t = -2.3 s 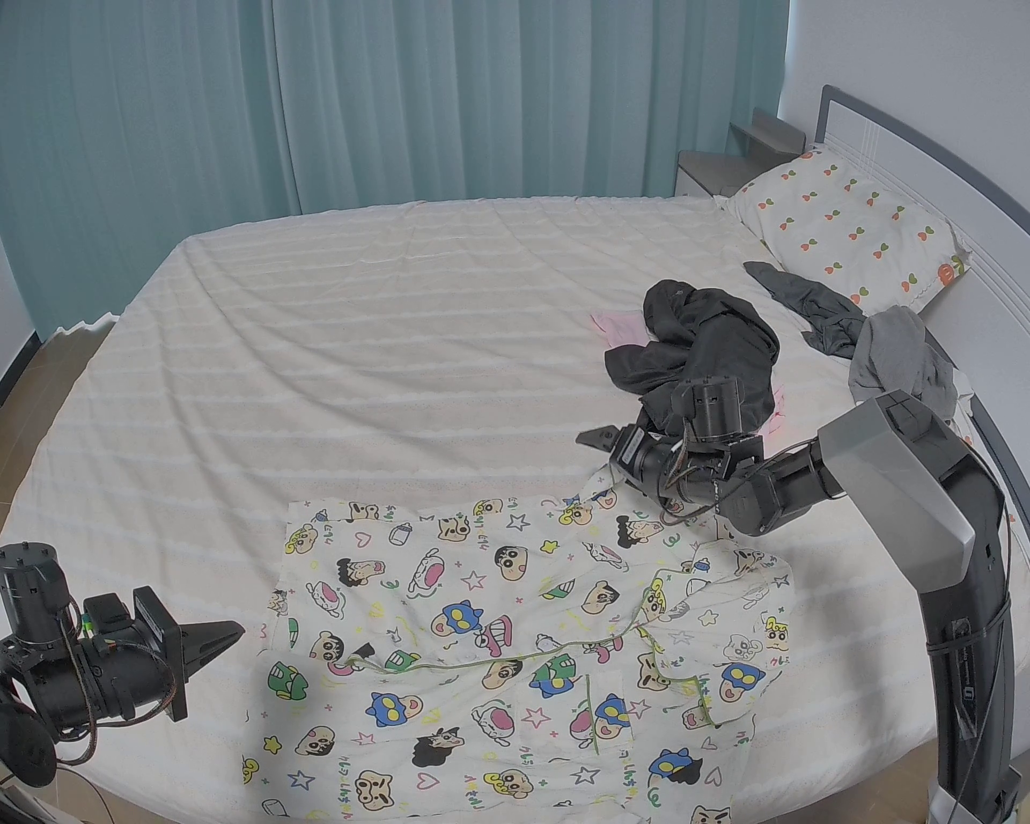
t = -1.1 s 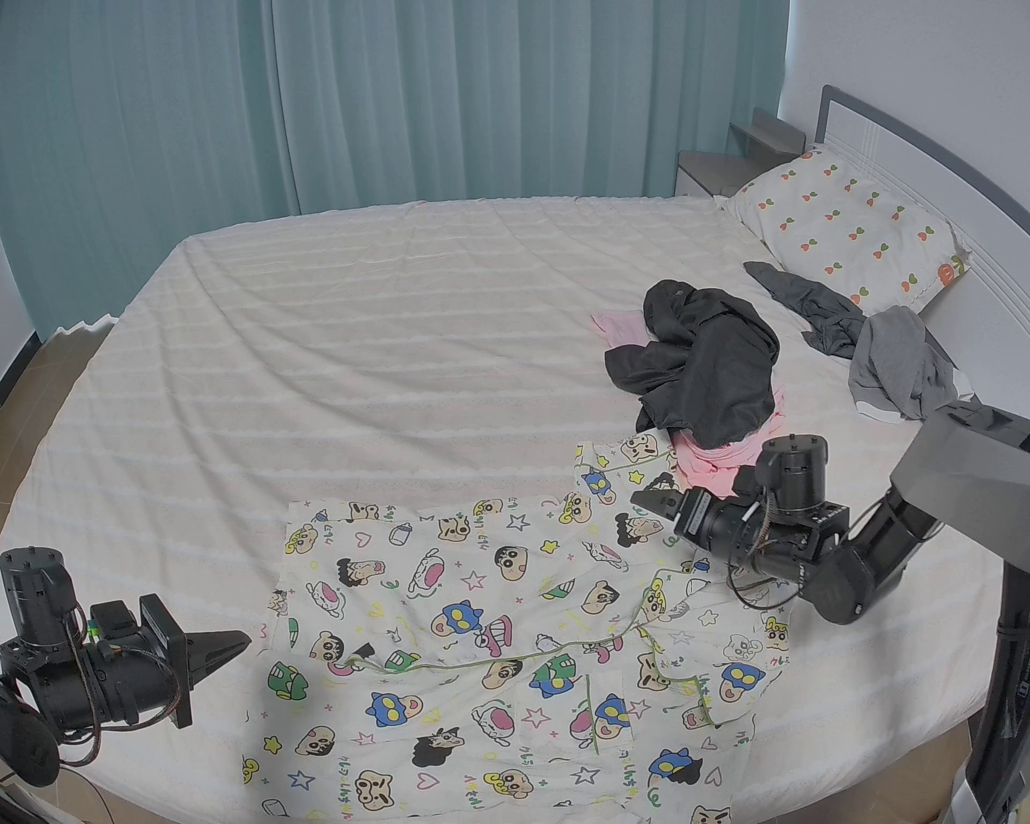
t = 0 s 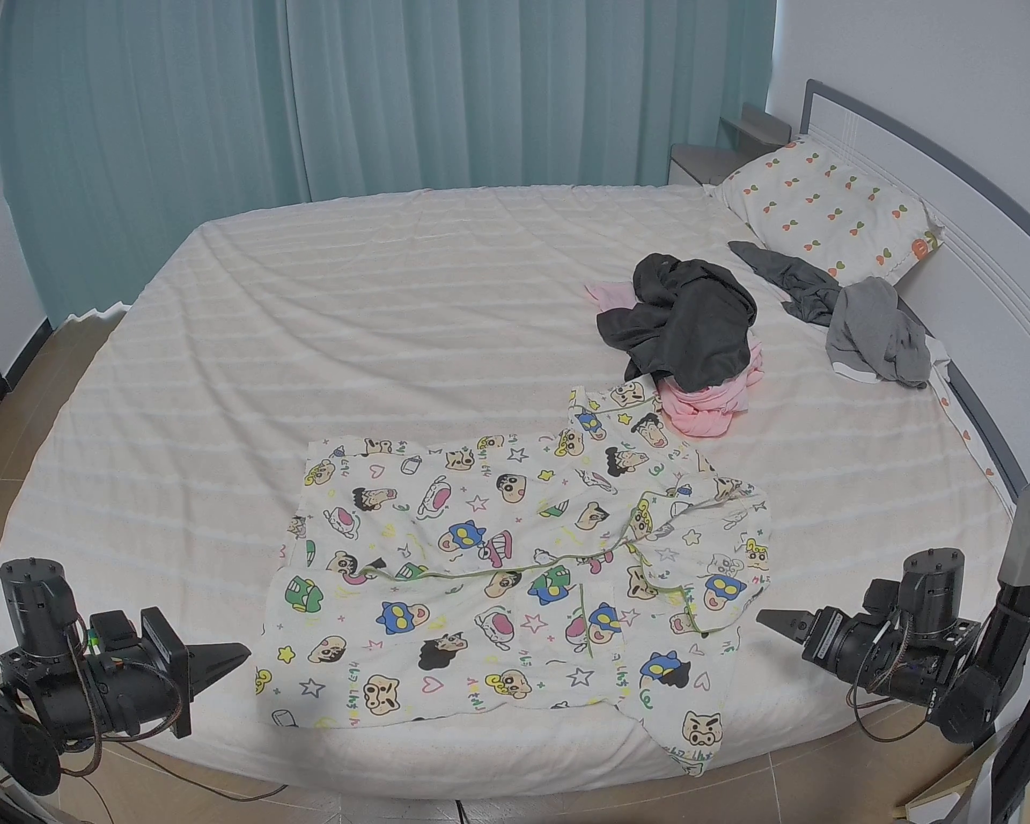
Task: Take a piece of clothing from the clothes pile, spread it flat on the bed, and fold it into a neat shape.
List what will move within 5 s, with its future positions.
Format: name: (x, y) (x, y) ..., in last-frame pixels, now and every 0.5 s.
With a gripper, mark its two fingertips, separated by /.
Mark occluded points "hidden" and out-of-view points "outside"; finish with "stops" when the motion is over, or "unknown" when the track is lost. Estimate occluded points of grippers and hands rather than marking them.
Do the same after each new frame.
robot's left gripper: (245, 654)/(246, 650) (300, 710)/(302, 708) (295, 735)/(309, 719) (271, 722)/(315, 666) (283, 711)/(326, 655) (306, 691)/(315, 679) (297, 689)/(299, 687) (267, 678)/(269, 676) (256, 664)/(257, 661) (255, 637)/(257, 634) (261, 636)/(262, 633)
robot's right gripper: (762, 615)/(808, 643) (749, 633)/(796, 658) (746, 627)/(792, 654) (751, 612)/(795, 642) (750, 612)/(793, 642) (744, 616)/(786, 645) (729, 642)/(772, 665) (704, 678)/(751, 686) (680, 682)/(719, 691) (650, 718)/(676, 719) (667, 702)/(670, 702)

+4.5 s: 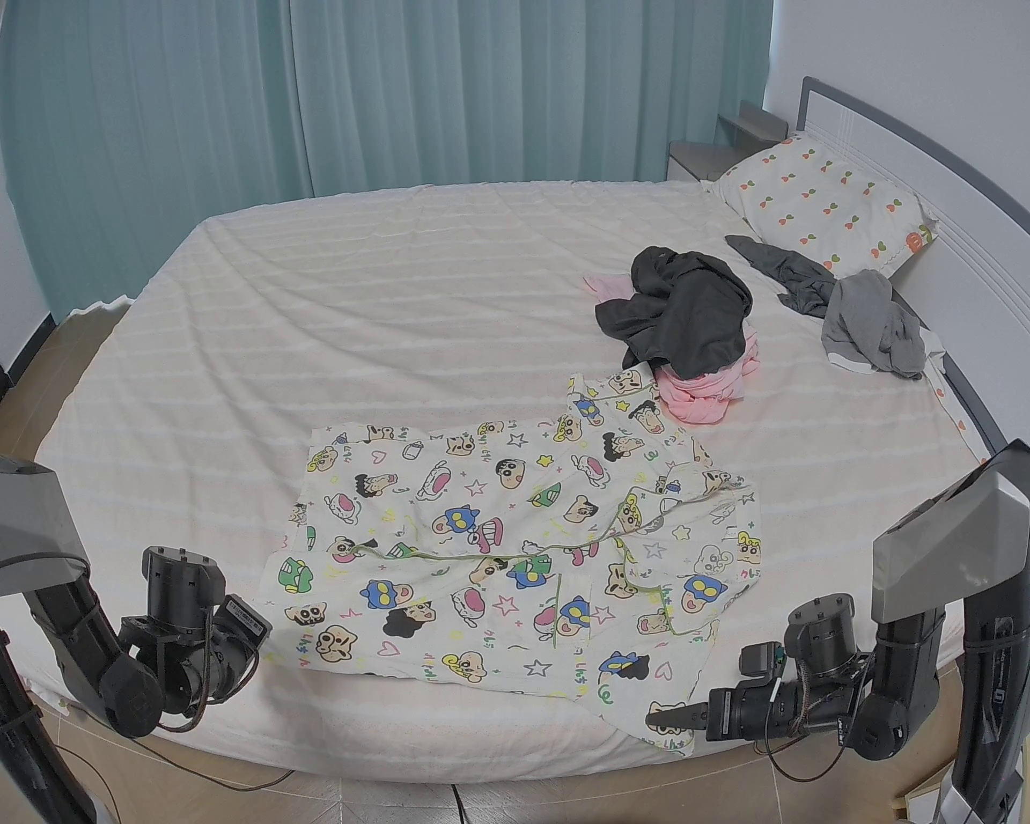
robot's left gripper: (255, 637)/(257, 634) (261, 636)/(262, 633) (260, 633)/(261, 631) (244, 605)/(245, 603) (242, 614)/(243, 612) (243, 614)/(244, 611) (243, 610)/(244, 607) (245, 622)/(247, 619) (263, 672)/(265, 670) (275, 721)/(277, 720) (281, 708)/(283, 706)
robot's right gripper: (650, 718)/(676, 719) (667, 702)/(670, 702) (672, 643)/(675, 643) (652, 658)/(654, 658) (630, 700)/(671, 700) (642, 710)/(697, 710) (585, 718)/(653, 711) (617, 709)/(622, 708) (651, 721)/(654, 721) (670, 739)/(672, 739) (681, 744)/(684, 744)

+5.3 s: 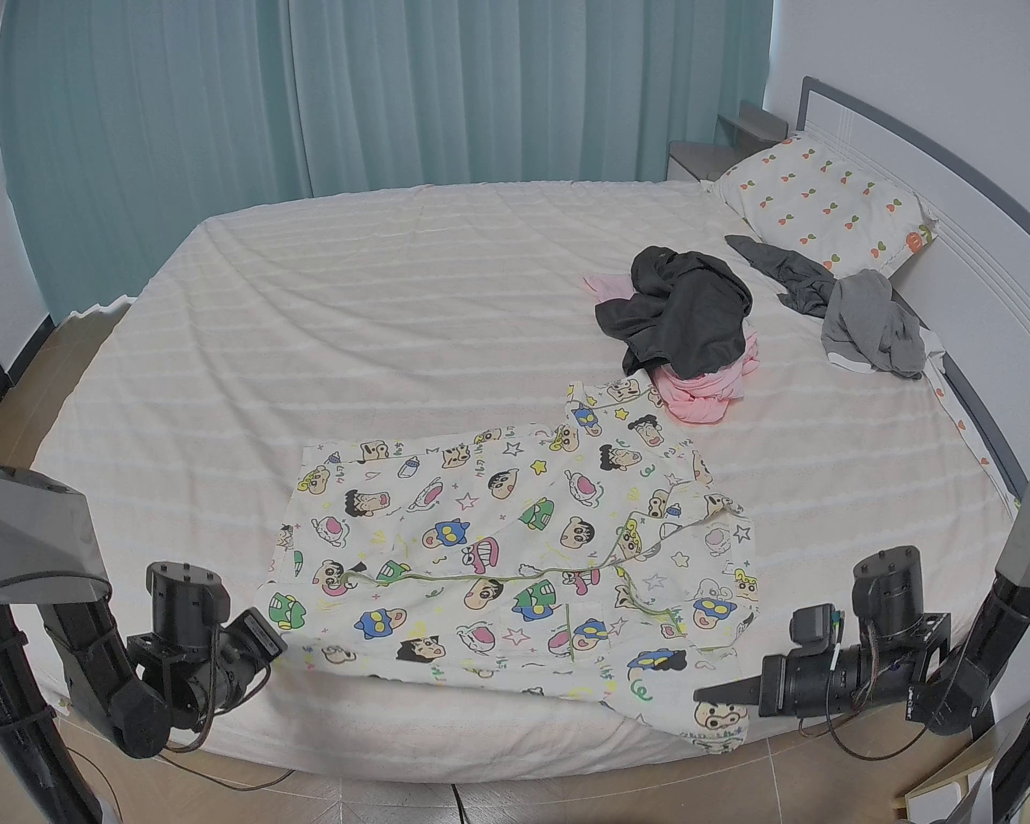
cartoon-print pajama shirt: (521, 563) (521, 547) (520, 531) stops
robot's left gripper: (266, 640)/(268, 638) (277, 558)/(279, 556) (309, 528)/(311, 526) (268, 539)/(311, 485) (230, 558)/(266, 498) (227, 594)/(266, 541) (257, 555)/(310, 519) (265, 542)/(322, 517) (270, 557)/(326, 533) (287, 563)/(320, 548) (284, 567)/(286, 566)
robot's right gripper: (696, 696)/(698, 697) (696, 602)/(697, 603) (674, 539)/(680, 542) (690, 524)/(723, 548) (719, 512)/(752, 540) (804, 492)/(832, 533) (879, 530)/(894, 573) (917, 512)/(924, 553) (915, 521)/(922, 563) stops

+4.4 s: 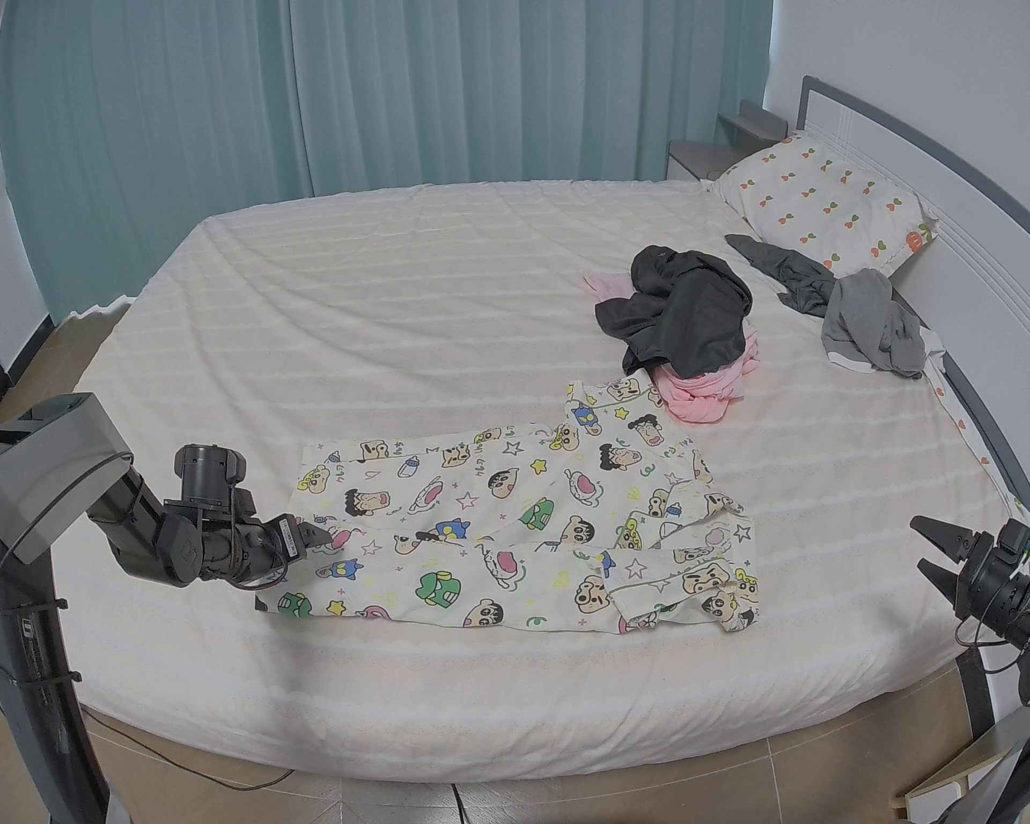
robot's left gripper: (279, 563)/(328, 540) (288, 566)/(290, 565) (275, 580)/(278, 579) (268, 591)/(275, 587) (240, 598)/(285, 550) (257, 624)/(274, 551) (262, 652)/(272, 579) (266, 664)/(275, 592) stops
robot's right gripper: (915, 521)/(921, 563) (915, 522)/(921, 564) (915, 522)/(921, 564) (914, 524)/(920, 567) (896, 529)/(903, 569) (758, 534)/(785, 581) (662, 560)/(699, 614) (640, 558)/(680, 610) (626, 567)/(670, 618) (623, 557)/(668, 606) (652, 568)/(655, 571)

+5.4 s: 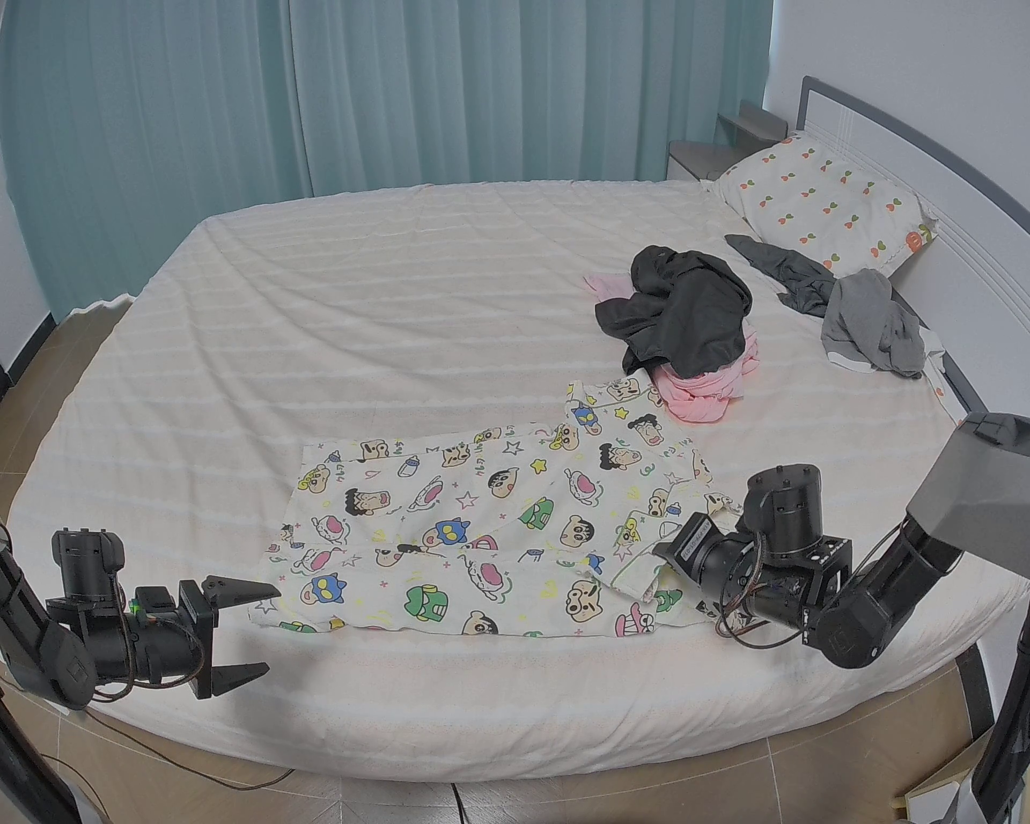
cartoon-print pajama shirt: (517, 530) (517, 529) (518, 528) (518, 529) (518, 530) (518, 530) (518, 530) (519, 534) (520, 542) (520, 580) (520, 614)
robot's left gripper: (266, 666)/(276, 594) (266, 666)/(276, 594) (266, 667)/(276, 596) (266, 668)/(276, 597) (267, 669)/(277, 598) (267, 669)/(277, 598) (267, 669)/(277, 598) (267, 669)/(277, 598) (264, 663)/(272, 590) (262, 661)/(269, 588) (245, 635)/(257, 565)
robot's right gripper: (657, 548)/(659, 551) (661, 503)/(663, 505) (669, 504)/(672, 506) (669, 591)/(672, 592) (634, 615)/(698, 648) (637, 540)/(691, 588) (636, 551)/(678, 590) (645, 563)/(686, 603) (703, 487)/(741, 539) (748, 470)/(783, 520) (746, 494)/(784, 539)

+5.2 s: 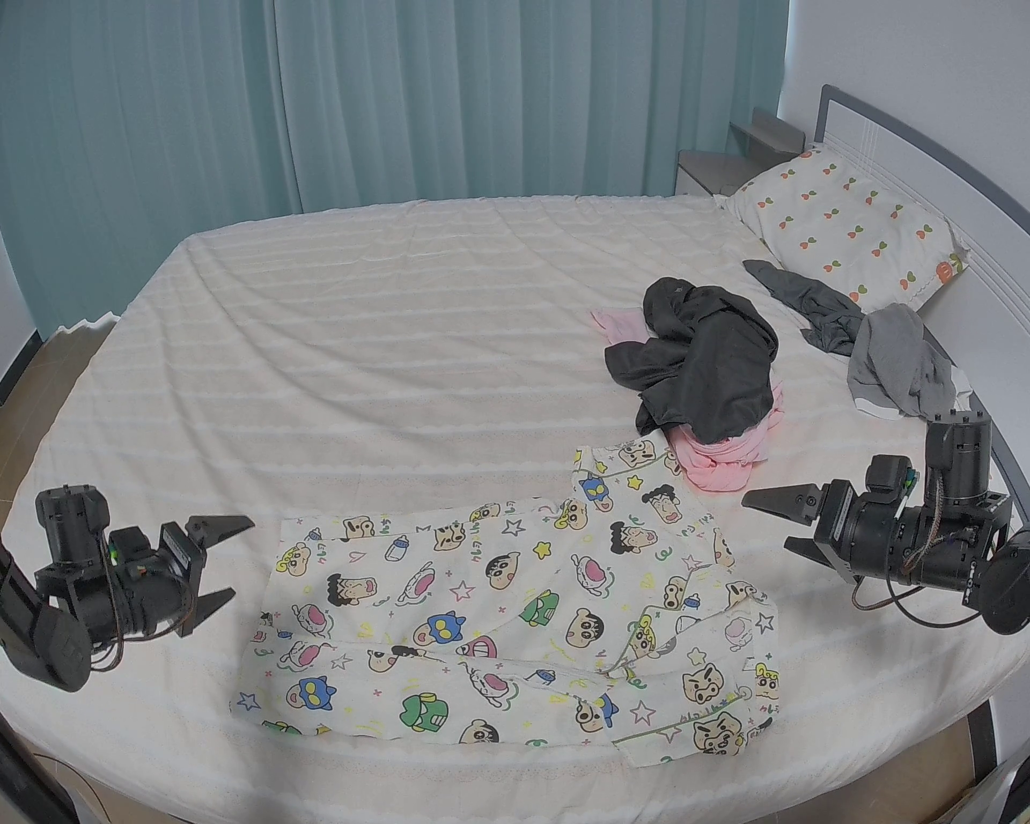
robot's left gripper: (232, 591)/(248, 524) (257, 544)/(294, 499) (277, 546)/(318, 507) (277, 547)/(322, 510) (279, 552)/(324, 515) (302, 536)/(304, 534) (296, 525)/(298, 524) (285, 490)/(286, 488) (278, 464)/(280, 462) (279, 457)/(280, 454) (286, 461)/(287, 458)
robot's right gripper: (746, 500)/(786, 542) (736, 508)/(779, 547) (736, 507)/(779, 545) (735, 510)/(779, 547) (736, 513)/(780, 549) (733, 517)/(777, 553) (730, 510)/(775, 544) (724, 500)/(770, 531) (692, 454)/(740, 486) (674, 464)/(723, 490) (634, 477)/(684, 497)

